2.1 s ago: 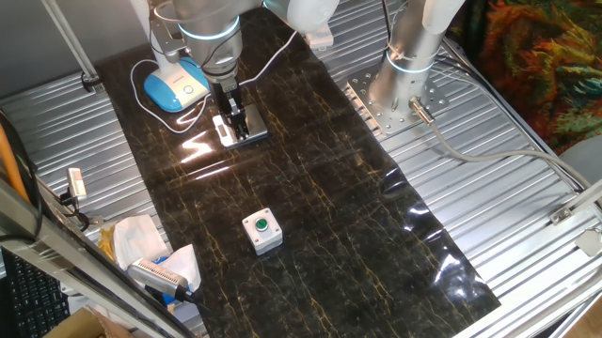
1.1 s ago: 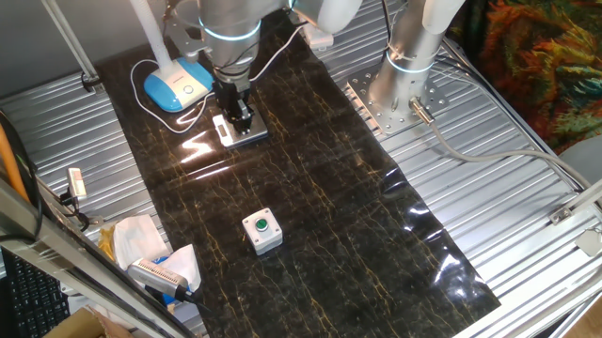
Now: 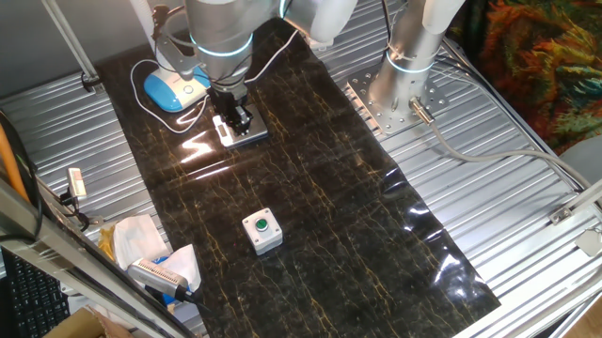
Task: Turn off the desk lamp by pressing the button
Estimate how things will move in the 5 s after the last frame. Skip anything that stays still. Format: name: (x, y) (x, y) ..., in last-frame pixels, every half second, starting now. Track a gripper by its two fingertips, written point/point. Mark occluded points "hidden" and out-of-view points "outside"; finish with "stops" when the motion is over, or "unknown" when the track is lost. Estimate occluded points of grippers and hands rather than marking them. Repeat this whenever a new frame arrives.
gripper: (236, 132)/(225, 121) (238, 131)/(225, 118) (239, 130)/(222, 114) (217, 100)/(206, 90) (193, 76)/(182, 66) (189, 73)/(174, 60) (190, 79)/(176, 66) (192, 94)/(179, 81) (193, 100)/(181, 87) (196, 104)/(185, 90) (196, 105)/(186, 90)

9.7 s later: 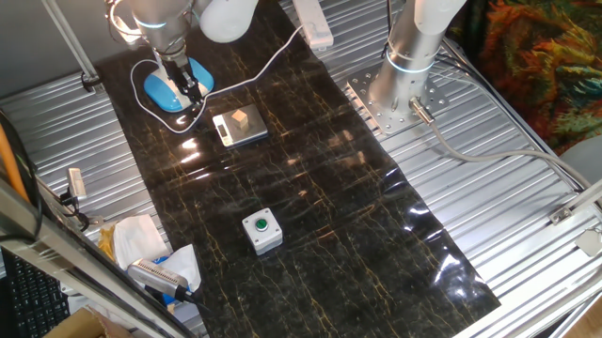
gripper: (195, 104)/(179, 86) (196, 106)/(181, 88) (200, 110)/(185, 91) (200, 111)/(186, 92) (200, 107)/(185, 88) (198, 105)/(186, 89) (197, 106)/(186, 92) (199, 110)/(184, 91) (201, 111)/(186, 92) (201, 111)/(186, 91) (206, 112)/(191, 93)

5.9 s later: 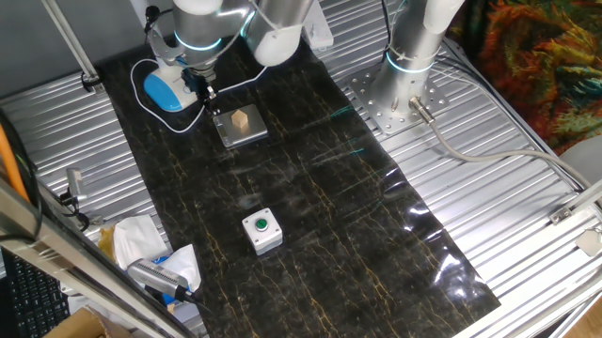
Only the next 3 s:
gripper: (208, 112)/(192, 92) (208, 113)/(191, 93) (207, 113)/(191, 93) (204, 110)/(189, 91) (201, 96)/(195, 89) stops

